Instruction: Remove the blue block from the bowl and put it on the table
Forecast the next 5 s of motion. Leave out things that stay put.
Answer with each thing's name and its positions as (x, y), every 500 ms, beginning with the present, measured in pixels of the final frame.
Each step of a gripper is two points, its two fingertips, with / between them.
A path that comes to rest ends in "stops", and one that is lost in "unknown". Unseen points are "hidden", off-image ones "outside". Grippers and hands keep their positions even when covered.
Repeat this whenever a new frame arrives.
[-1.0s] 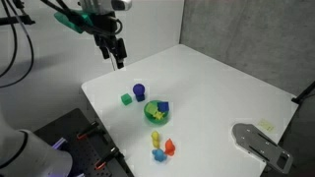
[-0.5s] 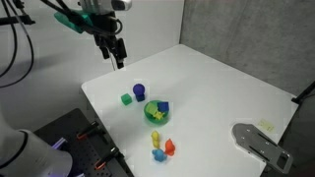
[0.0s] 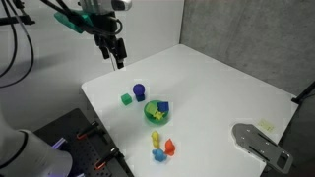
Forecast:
blue block: (163, 107) (163, 107) (163, 107) (163, 107) (163, 107) (163, 107) (163, 107) (163, 106) (164, 101) (166, 94) (176, 102)
gripper: (120, 69)/(107, 60) (127, 70)/(115, 61) (140, 74)/(129, 66) (150, 82)/(140, 74) (161, 92)/(153, 83) (167, 103)/(159, 94) (167, 108)/(160, 99) (165, 106)/(162, 102) (165, 99)/(165, 98) (168, 90)/(167, 89) (179, 97)/(178, 96)

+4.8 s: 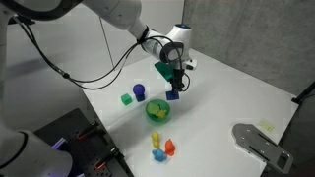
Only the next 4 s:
blue block: (172, 95) (181, 113) (180, 132) (186, 137) stops
gripper: (174, 92)/(173, 91) (184, 110)/(183, 109) (183, 130)/(182, 129) (184, 132)/(180, 129) (181, 127)/(172, 119) (170, 129)/(162, 119) (162, 112)/(155, 102) (163, 87)/(153, 78) (161, 69)/(151, 61)

